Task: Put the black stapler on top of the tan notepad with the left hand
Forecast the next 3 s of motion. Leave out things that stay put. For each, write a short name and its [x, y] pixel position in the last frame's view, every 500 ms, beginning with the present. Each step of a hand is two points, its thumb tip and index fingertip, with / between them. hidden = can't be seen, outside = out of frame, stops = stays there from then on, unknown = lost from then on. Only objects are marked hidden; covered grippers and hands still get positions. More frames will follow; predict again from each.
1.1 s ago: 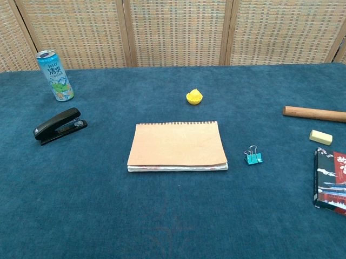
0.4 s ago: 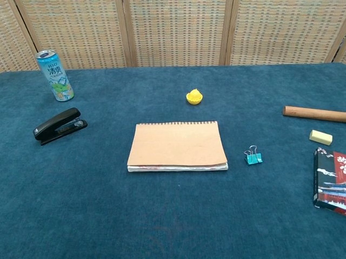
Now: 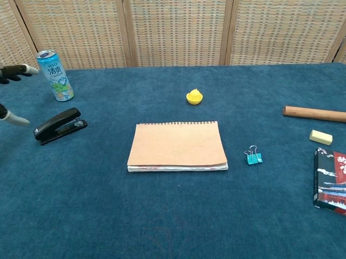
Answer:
black stapler: [60, 126] [60, 126] [60, 125] [70, 117] [128, 105] [158, 130] [163, 140]
left robot hand: [29, 123]/[38, 72] [74, 132]/[77, 103] [73, 130]/[67, 110] [82, 118]/[77, 102] [140, 111]/[141, 91] [165, 140]/[179, 109] [131, 124]/[155, 72]

